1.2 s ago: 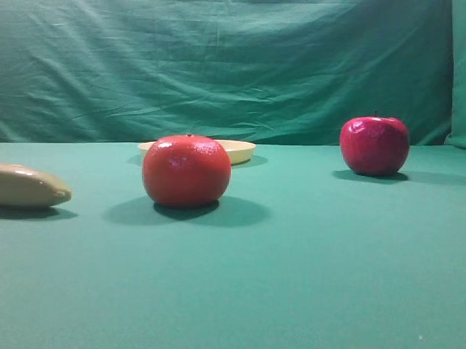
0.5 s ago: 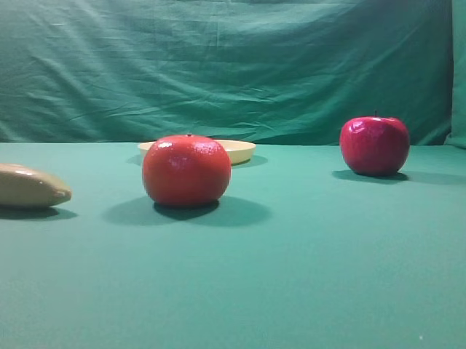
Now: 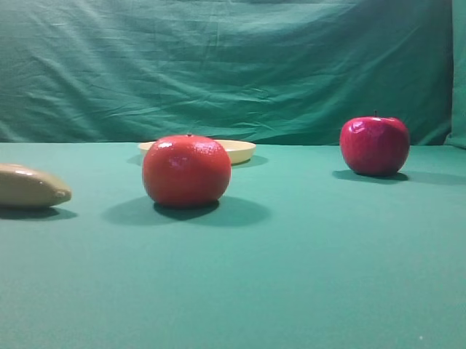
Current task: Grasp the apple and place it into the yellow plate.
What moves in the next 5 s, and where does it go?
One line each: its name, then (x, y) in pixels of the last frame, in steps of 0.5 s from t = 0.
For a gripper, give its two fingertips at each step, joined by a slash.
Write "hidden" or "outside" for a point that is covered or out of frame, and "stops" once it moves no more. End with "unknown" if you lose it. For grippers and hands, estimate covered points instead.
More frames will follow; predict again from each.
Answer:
red apple: (374, 146) (374, 146) (374, 146) (374, 146) (374, 146) (375, 146) (376, 146) (360, 109) (269, 73) (216, 112) (202, 131)
black robot gripper: outside outside outside outside outside (373, 85)/(447, 82) (340, 141)/(411, 133) (325, 115)/(390, 100) (238, 76)/(296, 69) (186, 107)/(242, 98) (186, 86)/(241, 82)

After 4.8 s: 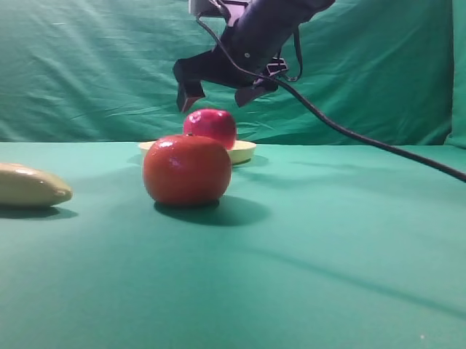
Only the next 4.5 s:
red apple: (210, 132) (191, 130) (192, 130) (196, 131) stops
black robot gripper: (182, 112)/(240, 105) (203, 31)/(245, 32) outside outside outside outside outside outside outside outside

